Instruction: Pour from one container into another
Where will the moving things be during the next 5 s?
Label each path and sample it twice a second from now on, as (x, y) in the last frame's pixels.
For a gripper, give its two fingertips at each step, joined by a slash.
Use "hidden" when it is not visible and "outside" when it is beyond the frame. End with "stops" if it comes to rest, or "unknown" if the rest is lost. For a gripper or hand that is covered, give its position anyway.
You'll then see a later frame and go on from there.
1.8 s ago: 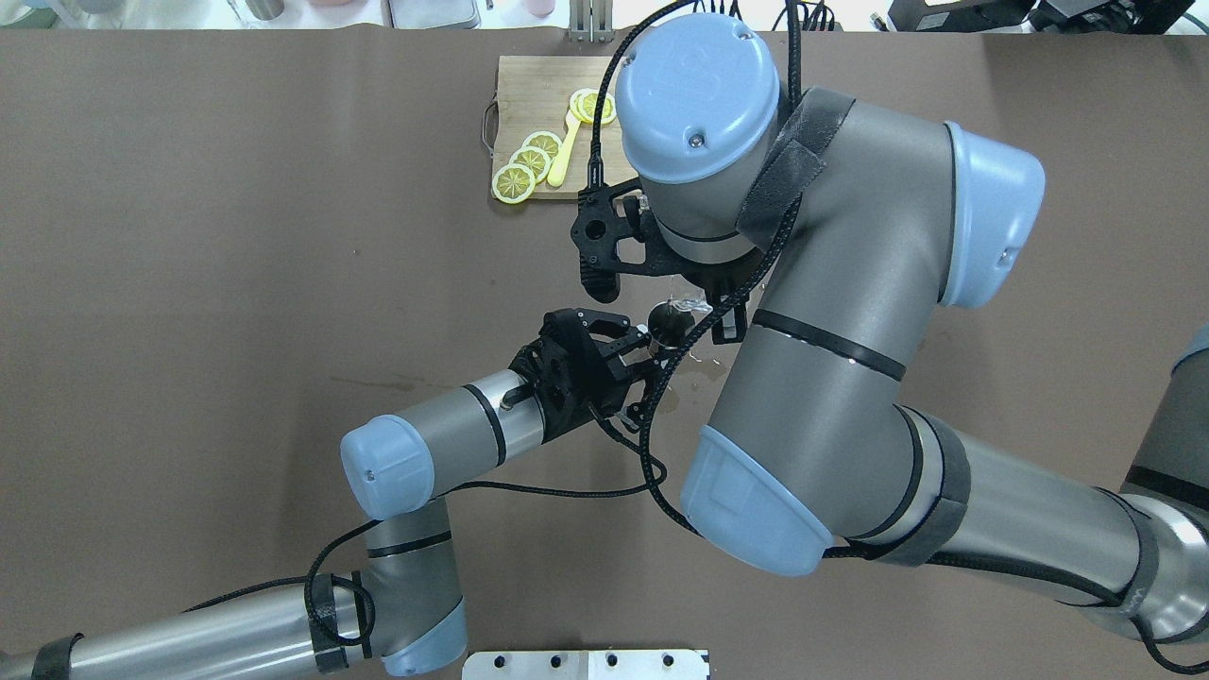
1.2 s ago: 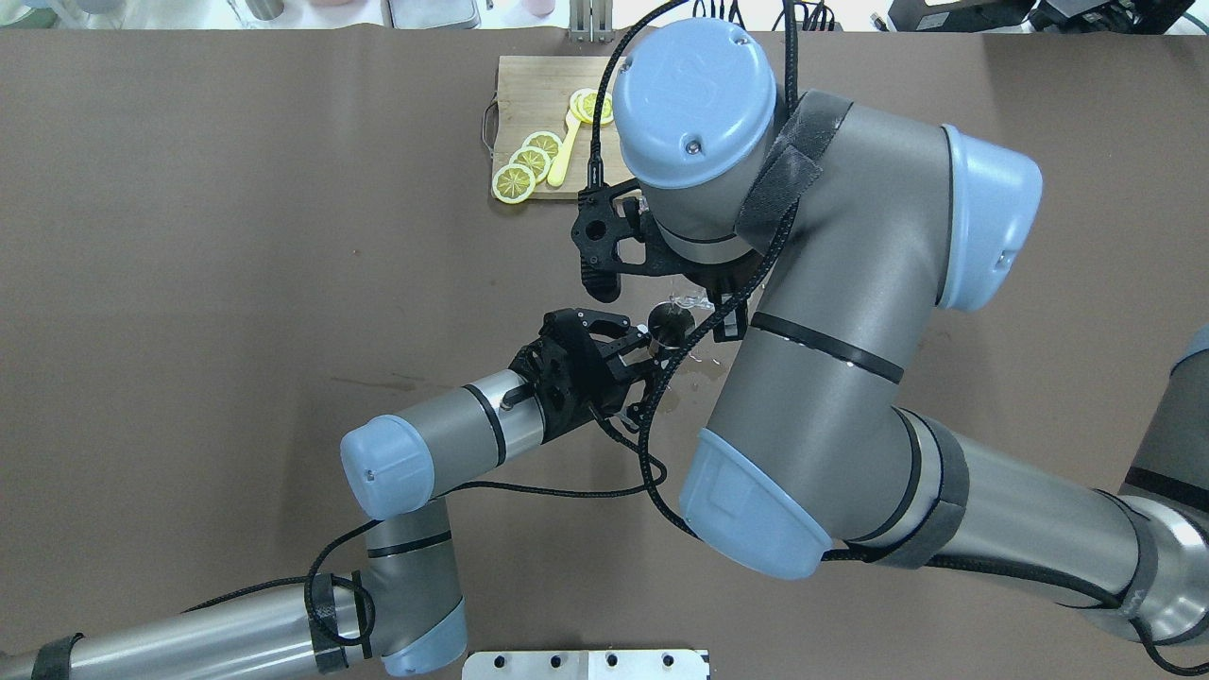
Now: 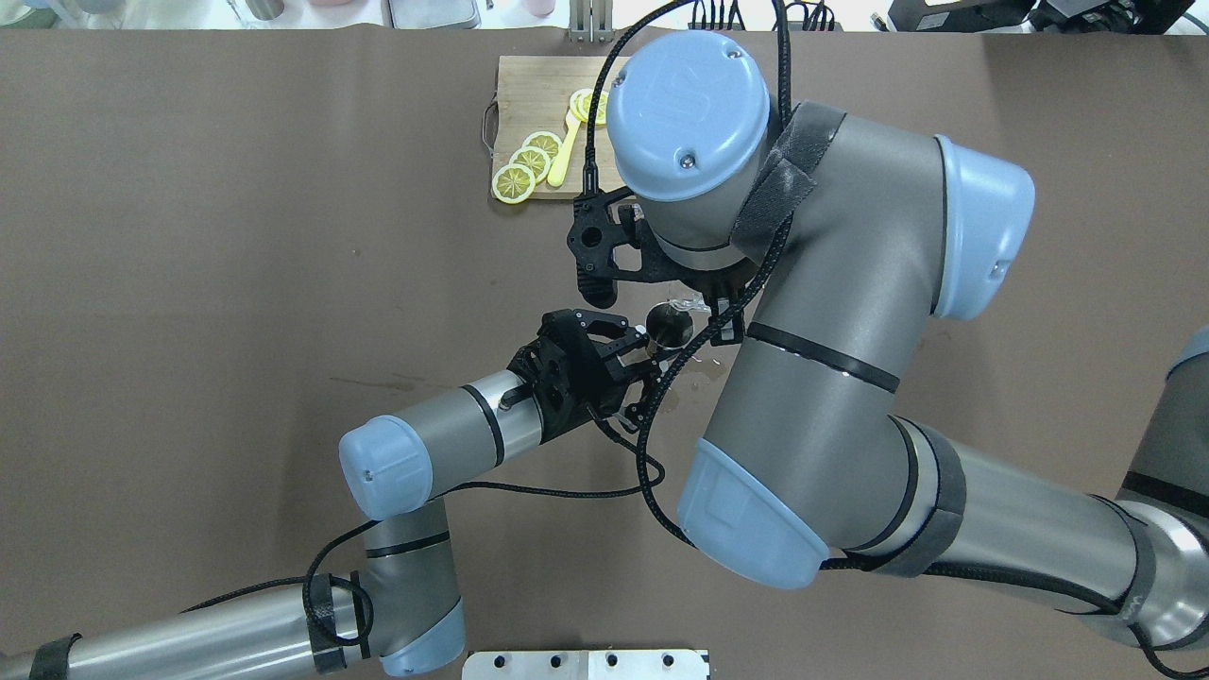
metal jigger: (665, 334) (665, 334) (663, 334) (643, 314) (605, 279) (547, 232) (525, 215) (487, 188) (443, 177) (401, 182) (379, 180)
small clear glass cup: (689, 291) (693, 289) (712, 291) (748, 251) (796, 203) (855, 159) (901, 136) (942, 150) (949, 179) (932, 208) (914, 237)
robot's left gripper: (672, 333)/(682, 349) (672, 333)/(681, 349) (670, 332)/(680, 348) (652, 311)/(661, 327) (615, 270)/(626, 285) (557, 223)/(568, 238) (525, 199)/(537, 213) (495, 176)/(507, 190) (449, 150)/(463, 163) (383, 171)/(398, 181) (387, 169)/(402, 179)
robot's right gripper: (731, 314)/(725, 268) (730, 313)/(724, 265) (750, 319)/(744, 269) (772, 289)/(767, 237) (806, 251)/(804, 200) (854, 201)/(852, 154) (904, 168)/(900, 126) (936, 182)/(930, 144) (949, 207)/(943, 171) (924, 233)/(923, 198) (892, 258)/(894, 225)

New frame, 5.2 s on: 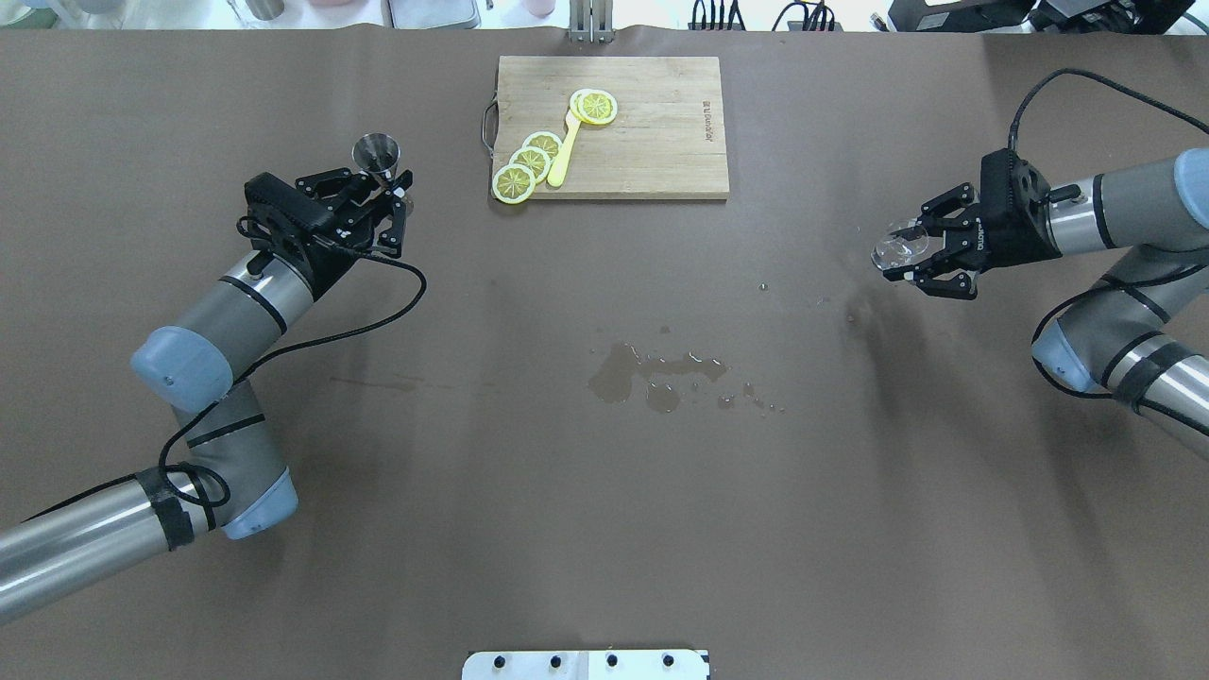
metal jigger: (385, 174) (396, 178) (405, 185) (411, 192) (415, 196) (414, 197) (411, 200) (407, 203) (409, 208) stops
small clear glass cup: (903, 251) (906, 283) (906, 302) stops
robot's left gripper: (396, 165)/(410, 174) (406, 170)/(420, 178) (408, 182)/(422, 190) (415, 185)/(428, 193) (415, 186)/(429, 194) (415, 188)/(429, 195) (416, 199)/(430, 205) stops
robot's right gripper: (884, 272)/(886, 239) (887, 307)/(887, 274) (896, 323)/(893, 289) (895, 331)/(891, 297) (893, 330)/(889, 295) (901, 342)/(894, 280) (897, 339)/(892, 277) (896, 331)/(891, 269) (917, 305)/(913, 242) (958, 268)/(951, 206) (1003, 222)/(1003, 169)

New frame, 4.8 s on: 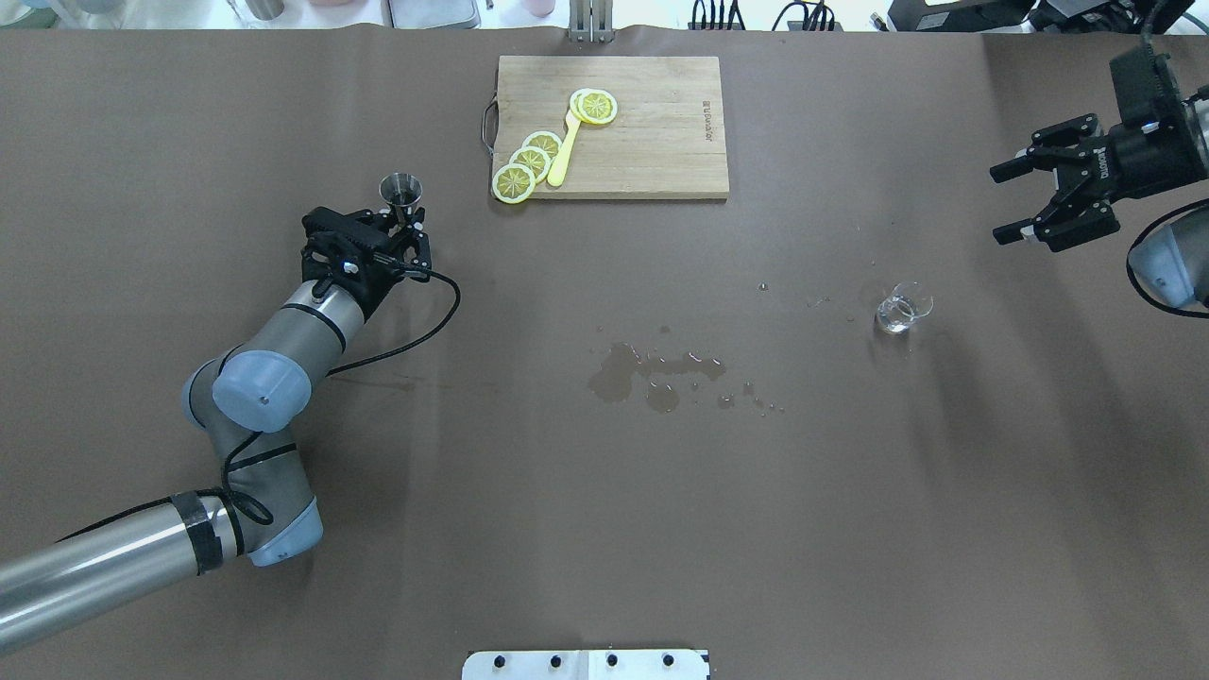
robot's left gripper: (409, 205)/(423, 211) (414, 212)/(428, 218) (418, 219)/(432, 225) (420, 222)/(433, 229) (418, 220)/(437, 230) (415, 219)/(442, 232) (407, 216)/(444, 234) (384, 214)/(447, 243) (359, 211)/(425, 241) (307, 207)/(378, 240) (188, 204)/(270, 239)
robot's right gripper: (991, 235)/(988, 178) (1010, 208)/(1017, 162) (1017, 188)/(1039, 151) (1056, 198)/(1095, 170) (1144, 240)/(1198, 217) outside outside outside outside outside outside

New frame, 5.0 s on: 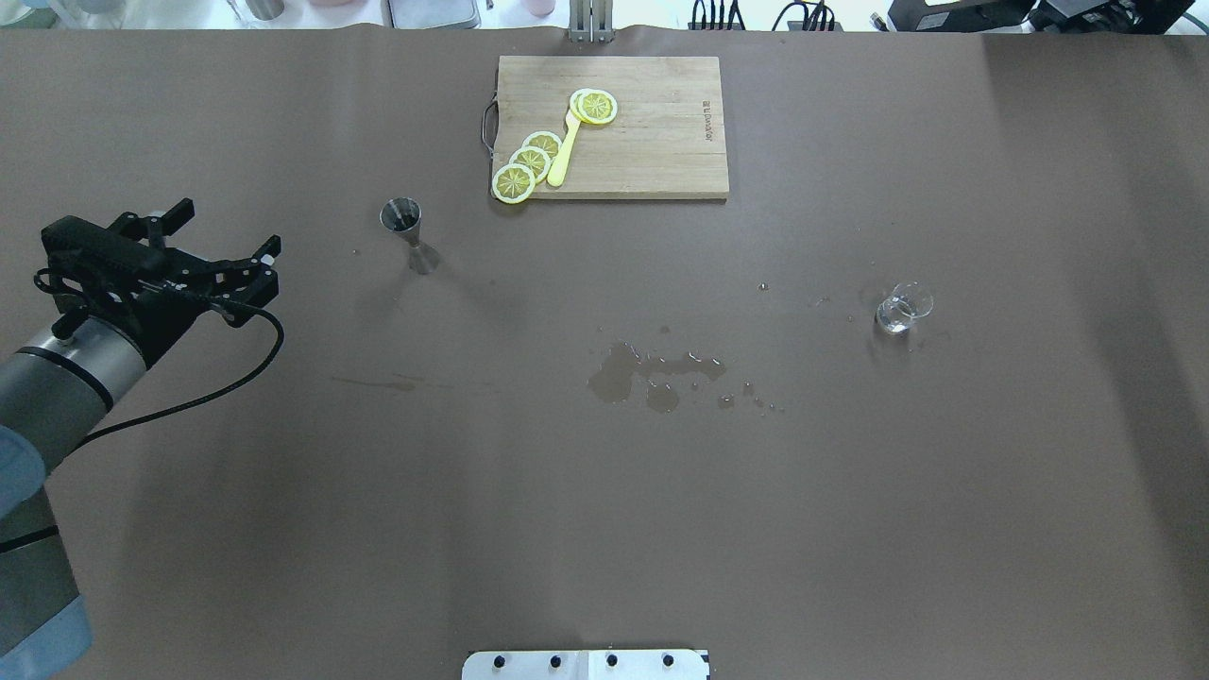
robot's left gripper: (196, 204)/(277, 238) (126, 233)/(205, 271) (59, 276)/(127, 307) outside/(39, 318) outside outside outside stops

